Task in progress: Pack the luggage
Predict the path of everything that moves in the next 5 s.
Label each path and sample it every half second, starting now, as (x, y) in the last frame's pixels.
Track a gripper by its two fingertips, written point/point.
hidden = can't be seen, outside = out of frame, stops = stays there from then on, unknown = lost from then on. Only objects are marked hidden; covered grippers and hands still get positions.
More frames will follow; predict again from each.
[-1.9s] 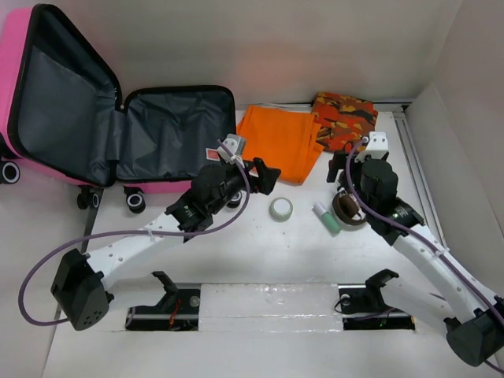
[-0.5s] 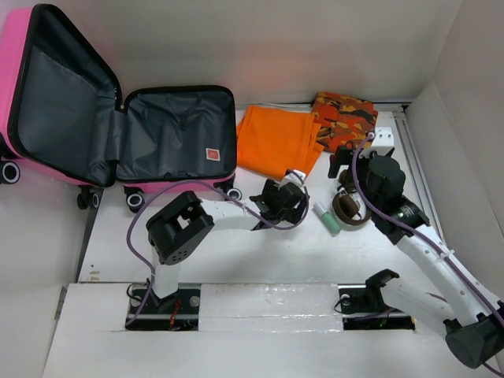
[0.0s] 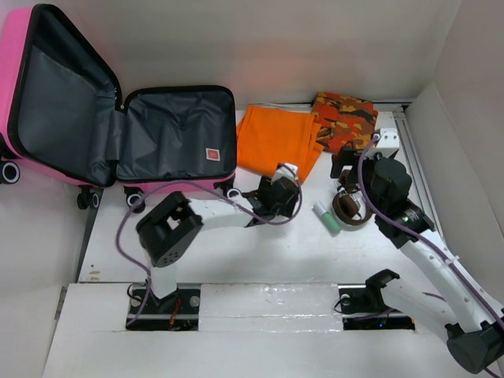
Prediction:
green bottle with white cap: (327, 218) (327, 218) (327, 218) (327, 218) (327, 218) (327, 218) (326, 218) hidden hidden (209, 151) (214, 155)
robot's left gripper: (269, 196)/(288, 203) (187, 109)/(205, 98) (185, 147)/(207, 134) (305, 189)/(329, 198) (323, 194)/(341, 202) (313, 210)/(334, 216) (318, 209)/(337, 214) (312, 207)/(321, 209) (282, 174)/(290, 175) (197, 135)/(203, 132) (203, 151)/(219, 145)
robot's right gripper: (335, 154)/(365, 154) (327, 156)/(357, 154) (325, 157)/(354, 155) (357, 142)/(381, 144) (353, 143)/(377, 144) (346, 148)/(370, 148) (345, 150)/(369, 150) (343, 152)/(367, 151) (342, 155)/(366, 153) (333, 159)/(356, 156) (332, 160)/(354, 157)

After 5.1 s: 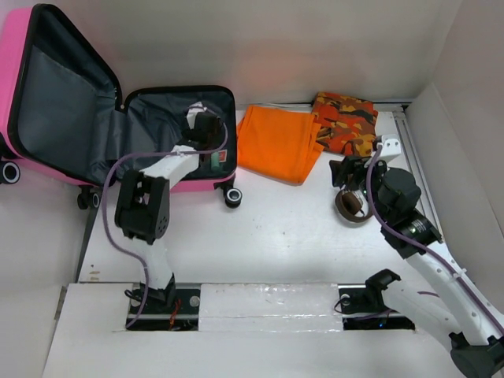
brown and silver headphones: (355, 199) (355, 199) (355, 199) (354, 200) (357, 198) (358, 197) (358, 196) (358, 199) (364, 205) (345, 205) (253, 123)
robot's left gripper: (205, 148)/(223, 140) (311, 182)/(331, 186) (339, 195)/(356, 201) (336, 199)/(347, 203) (326, 208)/(341, 214) (331, 212)/(346, 218) (343, 204)/(357, 209) (336, 208)/(352, 213) (348, 203)/(350, 203) (324, 200)/(326, 201) (235, 135)/(238, 134)
robot's right gripper: (332, 160)/(354, 157) (344, 154)/(367, 152) (341, 154)/(364, 152) (339, 155)/(362, 153) stops

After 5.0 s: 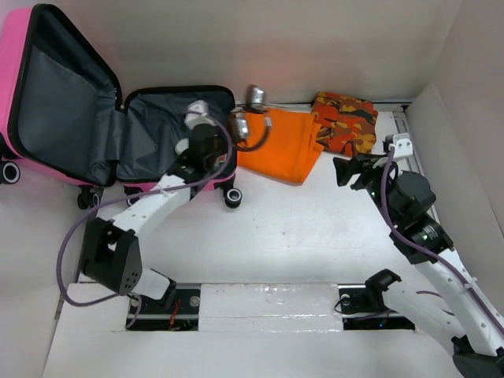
brown and silver headphones: (250, 120) (185, 152) stops
folded plain orange cloth: (279, 143) (279, 143) (279, 143) (279, 143) (279, 143) (282, 133) (266, 135) (251, 143) (258, 142) (281, 145) (282, 147)
robot's left gripper: (226, 135)/(228, 134) (180, 158)/(196, 143) (268, 177)/(286, 169) (263, 185)/(275, 173) (272, 170)/(275, 166) (274, 159)/(276, 157) (225, 93)/(227, 92) (173, 122)/(175, 121) (248, 104)/(250, 104) (292, 99)/(294, 99) (295, 102)/(297, 102)
robot's right gripper: (335, 156)/(358, 153) (328, 159)/(351, 155) (329, 160)/(351, 156) (332, 161)/(355, 156) (331, 161)/(353, 157) (338, 161)/(361, 157) (336, 163)/(358, 158) (336, 164)/(359, 158) (325, 167)/(339, 164) (338, 162)/(357, 161) (338, 163)/(357, 162)

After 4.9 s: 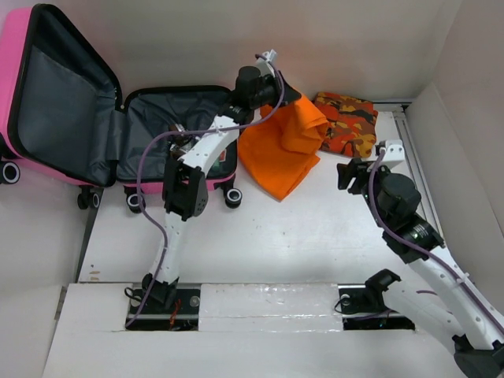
folded plain orange cloth: (283, 146) (280, 154) (280, 154) (280, 155) (280, 156) (284, 148) (278, 129) (213, 111) (181, 131) (170, 136) (169, 136)
robot's left gripper: (298, 95)/(300, 95) (263, 161)/(269, 160) (265, 168)/(292, 164) (255, 194)/(277, 180) (265, 184)/(282, 167) (273, 172)/(275, 170) (291, 101)/(294, 100) (194, 117)/(197, 115) (153, 123)/(156, 122) (134, 150)/(151, 137) (222, 98)/(245, 88)
robot's right gripper: (339, 163)/(359, 162) (331, 165)/(349, 162) (328, 165)/(348, 162) (327, 167)/(348, 162) (322, 169)/(342, 163) (325, 169)/(346, 163) (326, 169)/(347, 163) (323, 170)/(344, 163) (322, 171)/(342, 164) (322, 172)/(344, 164) (337, 169)/(349, 165)

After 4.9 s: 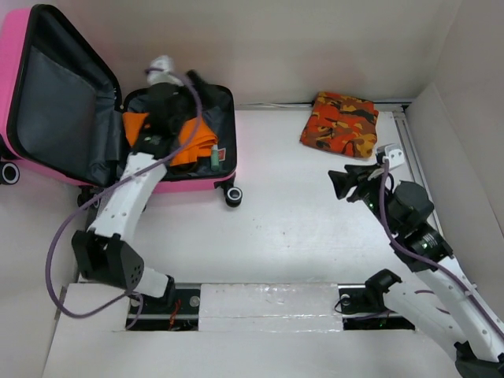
orange camouflage garment: (340, 124) (340, 124) (340, 124) (341, 124) (326, 131) (310, 138) (311, 135) (314, 133) (275, 131) (243, 131) (231, 132)
robot's left gripper: (192, 100)/(215, 89) (311, 165)/(331, 160) (303, 145)/(312, 137) (306, 142)/(307, 141) (274, 151)/(276, 150) (278, 170)/(295, 164) (293, 160)/(307, 151) (296, 155)/(298, 154) (259, 120)/(261, 120) (172, 113)/(174, 112) (183, 126)/(196, 120)
robot's right gripper: (331, 169)/(345, 165) (353, 159)/(373, 156) (342, 162)/(361, 158) (345, 164)/(365, 159) (329, 165)/(347, 159) (322, 165)/(340, 158) (324, 165)/(342, 159) (331, 166)/(349, 159) (326, 167)/(344, 159) stops

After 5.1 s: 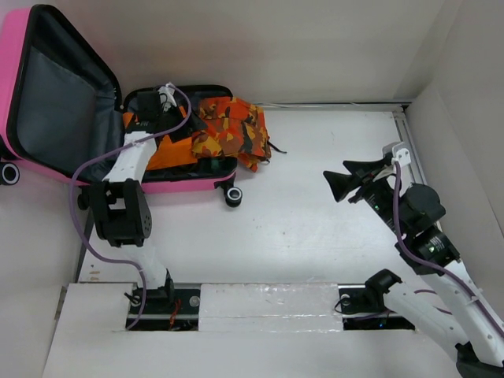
orange camouflage garment: (231, 132) (231, 132) (232, 131) (229, 129) (199, 123) (179, 136) (180, 137) (180, 137) (180, 137) (180, 137) (187, 135)
pink hard-shell suitcase: (112, 117) (112, 117) (112, 117) (112, 117) (112, 117) (112, 117) (112, 117) (112, 117) (112, 116) (115, 114) (162, 120)
robot's left gripper: (191, 133)/(206, 126) (193, 144)/(205, 136) (206, 143)/(215, 137) (211, 123)/(213, 122) (153, 114)/(155, 112) (131, 135)/(140, 127) (101, 95)/(132, 71) (60, 182)/(80, 149) (41, 201)/(55, 170) (50, 156)/(52, 153) (166, 153)/(197, 146)
robot's right gripper: (325, 170)/(343, 161) (325, 171)/(343, 162) (322, 173)/(340, 164) (321, 172)/(339, 163) (322, 173)/(340, 164) (320, 173)/(338, 164) (318, 173)/(327, 169) (310, 180)/(323, 170) (307, 181)/(320, 170) (303, 183)/(316, 171) (298, 181)/(312, 171)

